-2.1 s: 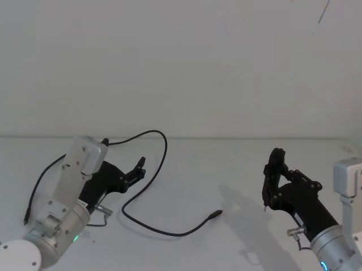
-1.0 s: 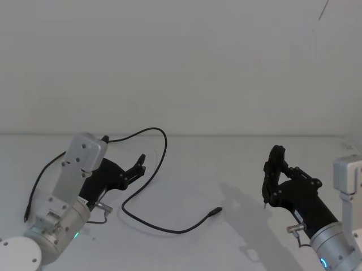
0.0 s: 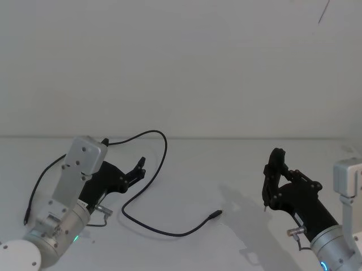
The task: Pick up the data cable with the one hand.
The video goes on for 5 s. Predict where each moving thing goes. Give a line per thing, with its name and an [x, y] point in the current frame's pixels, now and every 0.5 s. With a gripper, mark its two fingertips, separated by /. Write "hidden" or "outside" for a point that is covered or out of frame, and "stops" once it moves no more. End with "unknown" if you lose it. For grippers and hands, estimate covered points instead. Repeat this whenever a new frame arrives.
black data cable: [123, 182] [123, 182] [123, 182] [123, 182] [123, 182] [123, 182] [123, 182] [123, 182] [123, 181] [118, 179] [112, 178]
robot's left gripper: [108, 137]/[143, 156] [109, 137]/[144, 157] [123, 146]/[156, 171] [140, 164]/[166, 197] [153, 188]/[170, 229] [152, 198]/[166, 239] [158, 203]/[172, 243] [163, 207]/[176, 246] [168, 215]/[175, 239] [169, 225]/[171, 230] [169, 226]/[170, 229]

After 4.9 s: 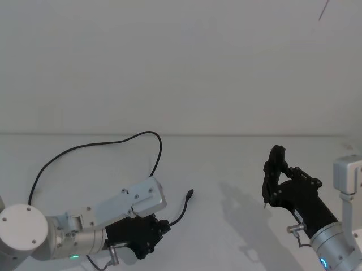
black data cable: [112, 177] [114, 180] [119, 187] [119, 197] [119, 200] stops
black electric screwdriver: [273, 174] [274, 173] [278, 163] [283, 152] [273, 153] [260, 152] [251, 153] [246, 158] [245, 161] [246, 163] [247, 164]
robot's left gripper: [169, 226]/[170, 229] [173, 227]/[174, 230] [178, 235]/[178, 238] [169, 245]/[169, 249] [166, 248]/[166, 252] stops
robot's right gripper: [268, 168]/[279, 166] [269, 167]/[279, 164] [275, 155]/[286, 153] [281, 140]/[292, 137] [269, 144]/[278, 142] [256, 141]/[266, 138] [247, 141]/[256, 140] [243, 146]/[252, 145] [242, 151]/[251, 150] [244, 154]/[253, 152] [245, 153]/[254, 152]

